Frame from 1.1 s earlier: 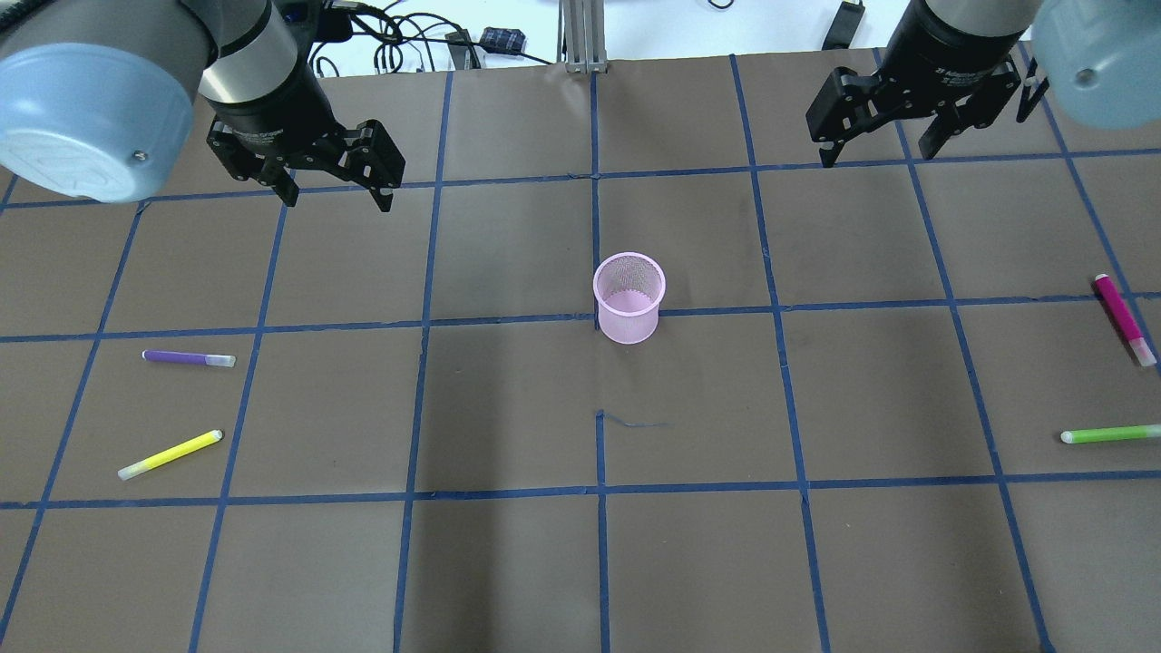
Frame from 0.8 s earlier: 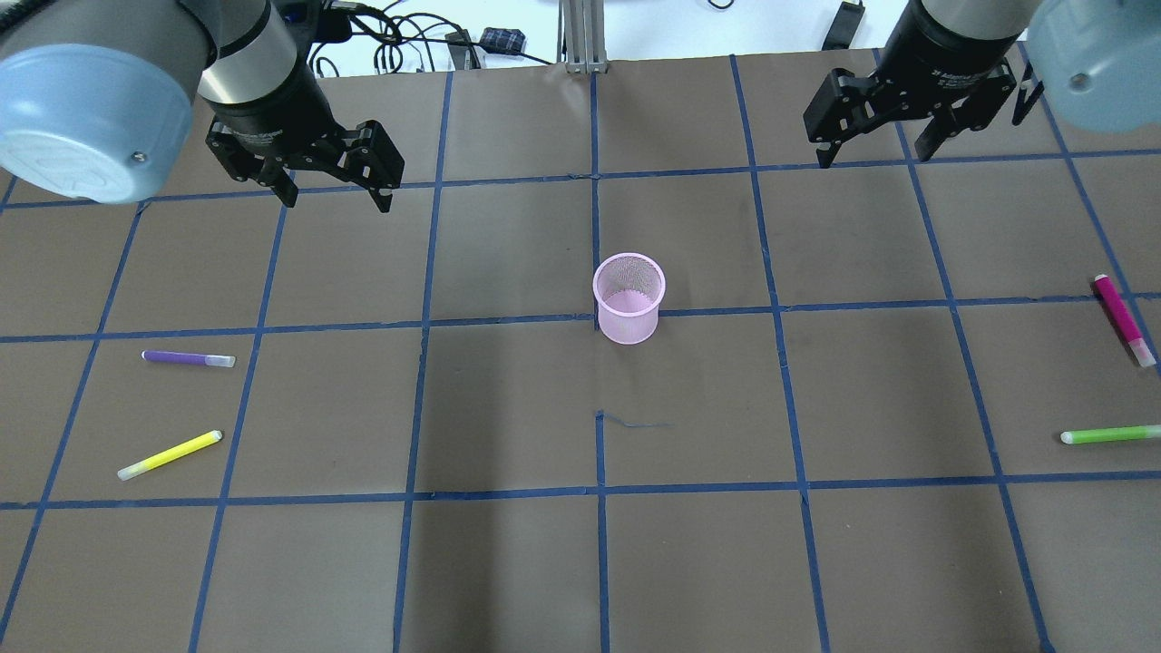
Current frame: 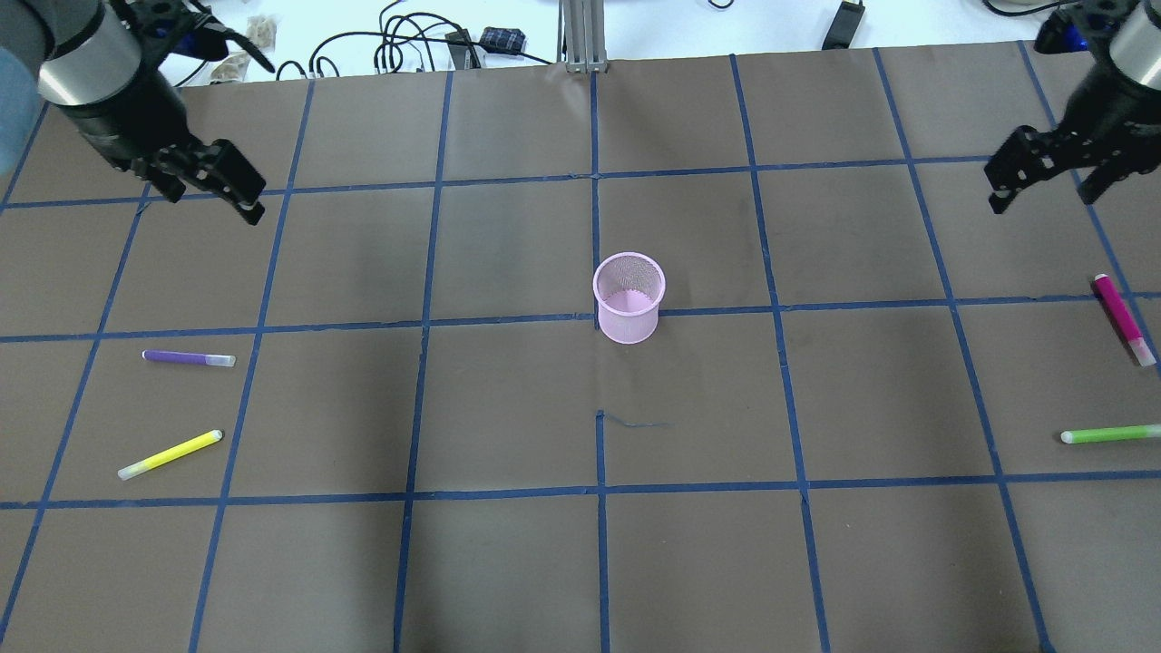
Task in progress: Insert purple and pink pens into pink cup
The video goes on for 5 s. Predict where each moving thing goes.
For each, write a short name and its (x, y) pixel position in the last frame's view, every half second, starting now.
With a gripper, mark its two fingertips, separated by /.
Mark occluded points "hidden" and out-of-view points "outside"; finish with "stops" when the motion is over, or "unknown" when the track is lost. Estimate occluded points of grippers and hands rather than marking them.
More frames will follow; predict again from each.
purple pen: (189, 359) (189, 359) (189, 359) (189, 359) (189, 359) (189, 359) (189, 359) (189, 359) (188, 344) (187, 329) (187, 314)
pink pen: (1123, 319) (1123, 319) (1123, 319) (1123, 319) (1123, 319) (1123, 319) (1128, 311) (1121, 255) (965, 235) (809, 216) (654, 196)
robot's left gripper: (182, 199)/(253, 220) (141, 216)/(174, 257) (122, 239)/(126, 289) (136, 267)/(114, 323) (154, 294)/(131, 348) (171, 319)/(146, 371) (174, 329)/(151, 374) (175, 345)/(166, 363) (169, 350)/(167, 355) (160, 343)/(158, 348) (159, 313)/(157, 318)
robot's right gripper: (1001, 211)/(1084, 202) (1092, 271)/(1159, 259) (1097, 301)/(1159, 292) (1093, 303)/(1149, 295) (1092, 301)/(1132, 296) (1094, 301)/(1124, 297) (1107, 295)/(1118, 293) (1093, 232)/(1105, 229) (927, 181)/(940, 177) (724, 138)/(738, 133) (633, 164)/(646, 159)

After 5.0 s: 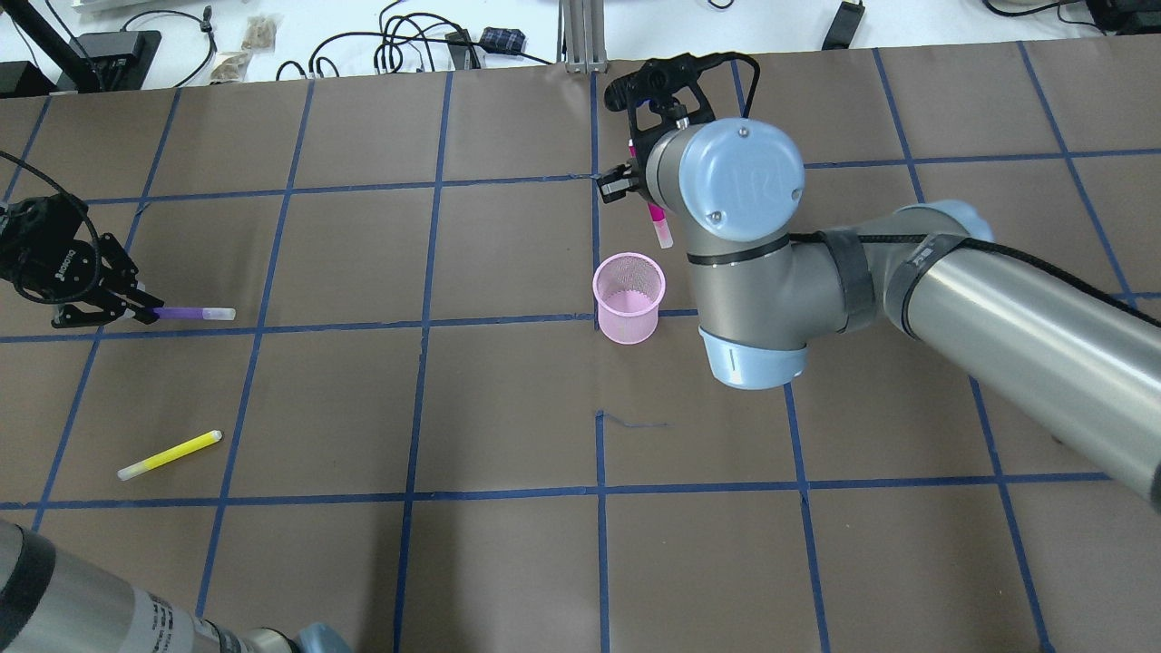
purple pen: (187, 314) (232, 276) (280, 239) (353, 235) (450, 231) (583, 229) (628, 260) (630, 285) (640, 298) stops
pink pen: (649, 196) (636, 220) (624, 244) (626, 270) (628, 287) stops
robot's left gripper: (160, 312)/(158, 317) (200, 275)/(198, 279) (251, 250)/(252, 254) (327, 247)/(332, 247) (443, 250)/(450, 246) (591, 247)/(596, 241) (639, 275)/(643, 269) (639, 294)/(644, 287) (607, 290)/(640, 238) (534, 219)/(574, 144) (403, 198)/(469, 146)
robot's right gripper: (633, 165)/(646, 160) (618, 181)/(631, 178) (610, 212)/(623, 210) (608, 224)/(628, 221) (620, 193)/(691, 184) (720, 130)/(796, 126) (796, 144)/(877, 142) (810, 133)/(894, 133) (810, 142)/(895, 143) (800, 143)/(889, 147) (792, 143)/(883, 147)

